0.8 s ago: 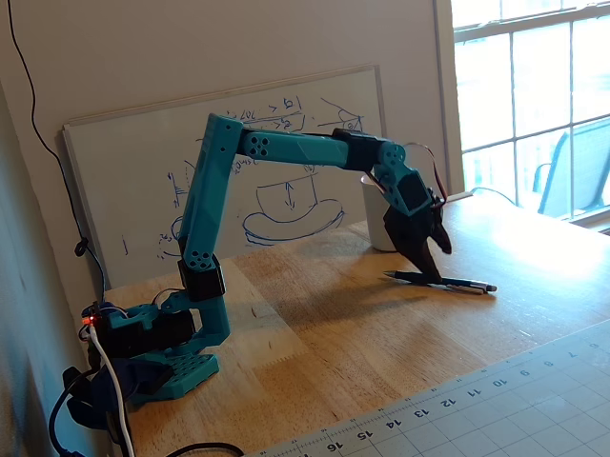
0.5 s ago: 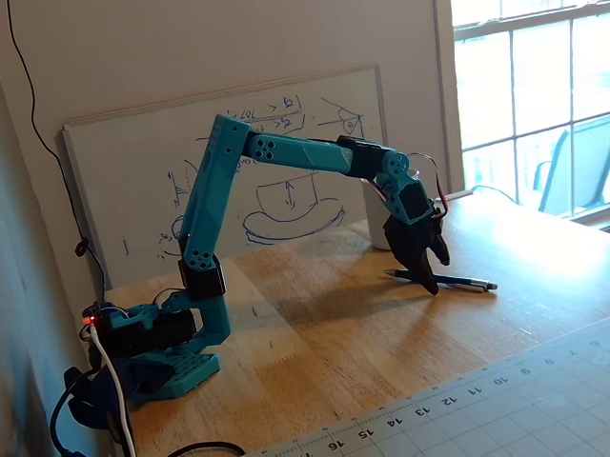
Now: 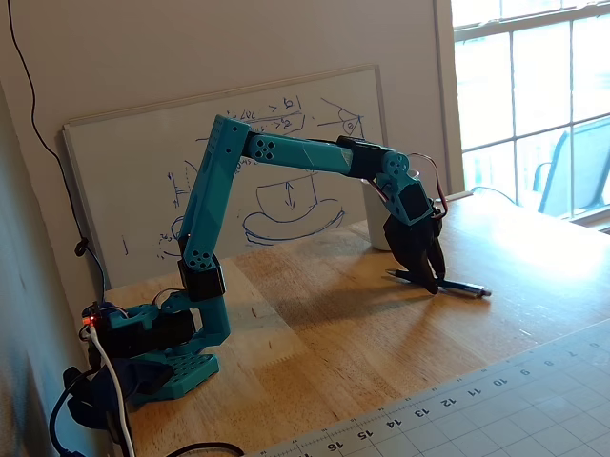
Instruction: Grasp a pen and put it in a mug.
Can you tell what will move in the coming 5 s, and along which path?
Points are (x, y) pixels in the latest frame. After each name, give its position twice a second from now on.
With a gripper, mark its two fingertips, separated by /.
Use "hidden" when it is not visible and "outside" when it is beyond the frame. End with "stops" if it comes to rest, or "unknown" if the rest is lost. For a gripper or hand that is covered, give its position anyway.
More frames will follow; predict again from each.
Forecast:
dark blue pen: (438, 283) (433, 289) (434, 220) (433, 156) (427, 117) (419, 122) (411, 156) (402, 189) (396, 197) stops
gripper: (438, 295)/(442, 285) (436, 294)/(438, 290) (443, 241)/(444, 236) (432, 154)/(431, 150) (433, 73)/(429, 73) (395, 95)/(391, 96) (384, 127)/(380, 128) (385, 128)/(369, 132) (399, 99)/(380, 83) (397, 128)/(394, 95) (370, 193)/(373, 171)

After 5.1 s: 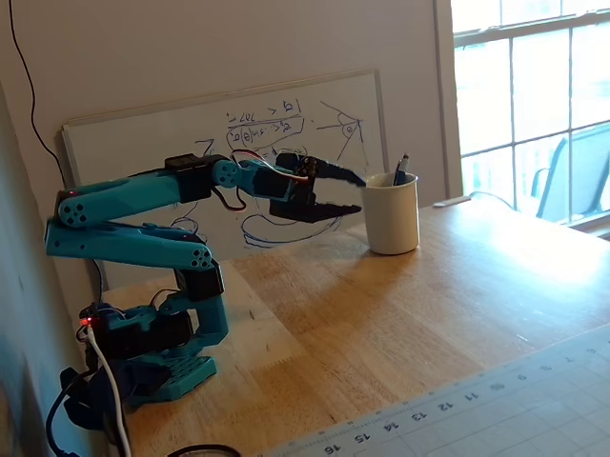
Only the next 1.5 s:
gripper: (361, 211)/(364, 196) (341, 265)/(342, 263) (323, 296)/(325, 294) (302, 318)/(303, 316)

